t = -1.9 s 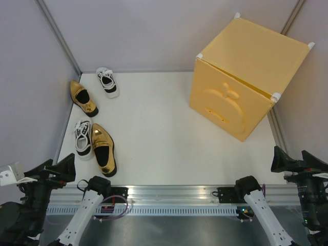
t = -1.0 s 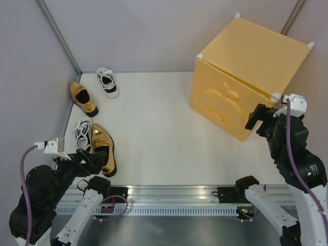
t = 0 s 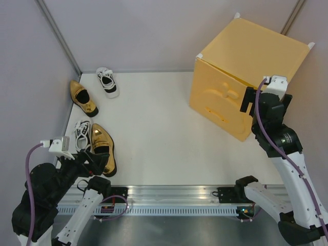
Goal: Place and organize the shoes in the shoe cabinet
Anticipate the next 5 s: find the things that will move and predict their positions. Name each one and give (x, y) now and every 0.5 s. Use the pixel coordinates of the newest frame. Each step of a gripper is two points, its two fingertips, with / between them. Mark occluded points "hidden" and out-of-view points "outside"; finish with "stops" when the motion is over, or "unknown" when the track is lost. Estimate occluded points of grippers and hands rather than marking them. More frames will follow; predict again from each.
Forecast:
yellow cabinet door: (230, 99) (229, 100) (217, 104) (208, 105) (201, 108) (191, 108) (175, 106) (158, 97) (152, 86) (153, 76) (157, 70)
robot's left gripper: (91, 152)/(108, 152) (91, 153)/(108, 153) (90, 153)/(108, 153) (90, 155)/(107, 156) (90, 155)/(107, 156) (90, 156)/(107, 156) (88, 157)/(106, 157) (87, 158)/(105, 158) (87, 158)/(105, 158) stops
robot's right gripper: (250, 99)/(274, 104) (248, 98)/(272, 102) (231, 107)/(252, 103) (211, 118)/(225, 109) (207, 116)/(219, 108) (189, 117)/(199, 109) (155, 121)/(167, 112) (132, 93)/(148, 83) (128, 83)/(145, 75) (149, 61)/(168, 59) (159, 56)/(178, 57)

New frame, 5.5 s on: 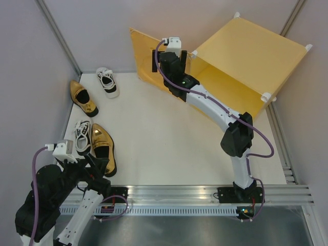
black and white sneaker: (84, 138) (84, 138) (84, 138) (84, 138) (84, 139) (84, 137) (82, 131) (115, 118) (157, 140) (182, 148) (184, 149)
robot's left gripper: (90, 158)/(108, 158) (92, 159)/(110, 158) (100, 152)/(118, 147) (88, 136)/(104, 126) (79, 137)/(91, 126) (87, 135)/(89, 133) (80, 127)/(80, 127) (111, 105)/(111, 105) (165, 136)/(165, 136) (187, 151)/(187, 151) (186, 143)/(200, 153)
robot's right gripper: (159, 60)/(177, 60) (153, 77)/(172, 73) (176, 100)/(194, 94) (208, 131)/(222, 123) (210, 141)/(224, 134) (209, 142)/(224, 135) (209, 142)/(223, 137) (211, 143)/(226, 138) (216, 144)/(233, 140) (219, 146)/(236, 143) (220, 147)/(237, 144)

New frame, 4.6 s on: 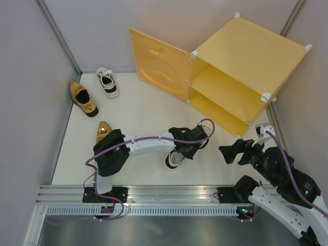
black and white sneaker: (187, 149) (183, 149) (181, 150) (181, 150) (182, 149) (185, 143) (189, 135) (199, 103) (210, 89) (213, 86) (214, 85)
robot's left gripper: (189, 154)/(190, 155) (183, 135)/(200, 145) (124, 123)/(143, 123) (109, 136)/(128, 135) (107, 136)/(126, 134) (107, 136)/(125, 134) (110, 135)/(129, 134) (116, 126)/(134, 126) stops
robot's right gripper: (220, 147)/(236, 143) (219, 146)/(236, 143) (201, 142)/(218, 139) (171, 161)/(188, 153) (156, 166)/(168, 157) (163, 161)/(166, 160) (174, 152)/(174, 152) (184, 114)/(184, 114) (198, 100)/(198, 100) (200, 91)/(200, 91) (202, 86)/(205, 83)

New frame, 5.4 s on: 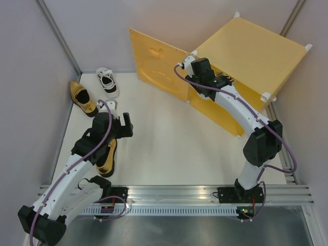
robot's right gripper: (201, 85)/(208, 79) (198, 86)/(211, 79) (200, 88)/(216, 91) (205, 84)/(216, 89) (211, 85)/(211, 85) (211, 80)/(211, 80) (211, 78)/(211, 78) (208, 79)/(211, 80) (211, 81)/(212, 81) (214, 82)/(215, 82) (217, 82)/(218, 82)

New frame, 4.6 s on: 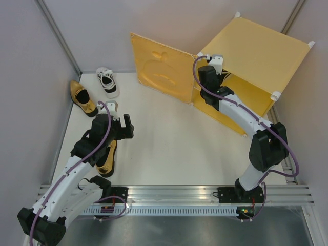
black and white sneaker: (108, 83) (108, 83) (108, 83) (108, 83) (108, 83) (108, 83) (109, 82) (122, 94) (148, 122) (175, 139) (177, 139)
robot's left gripper: (115, 127)/(133, 127) (115, 127)/(133, 127) (115, 127)/(132, 127) (117, 128)/(134, 127) (107, 104)/(122, 96) (104, 90)/(117, 82) (108, 85)/(109, 85) (113, 98)/(113, 98) (140, 131)/(140, 131) (170, 145)/(171, 145) (164, 139)/(180, 141)
robot's right gripper: (215, 82)/(216, 82) (217, 82)/(219, 82) (208, 84)/(222, 85) (205, 106)/(223, 103) (210, 132)/(227, 127) (207, 140)/(222, 133) (207, 140)/(222, 134) (210, 136)/(226, 132) (213, 133)/(230, 129) (212, 136)/(229, 132) (208, 139)/(225, 135)

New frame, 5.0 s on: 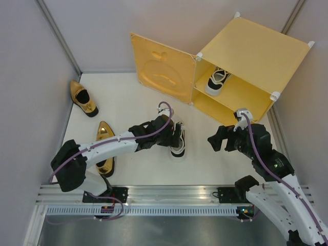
black and white sneaker: (177, 139) (177, 138) (177, 138) (179, 139) (182, 141) (185, 142) (198, 130) (215, 108) (236, 95) (237, 89) (238, 88)
robot's left gripper: (164, 139)/(180, 141) (132, 119)/(149, 117) (111, 132)/(129, 129) stops
robot's right gripper: (208, 139)/(225, 135) (194, 140)/(209, 136) (170, 158)/(184, 150) (169, 150)/(184, 146) (173, 149)/(181, 147) (182, 146)/(182, 146) (190, 134)/(190, 134) (210, 112)/(210, 112) (227, 97)/(227, 97) (226, 92)/(226, 92) (230, 90)/(230, 90)

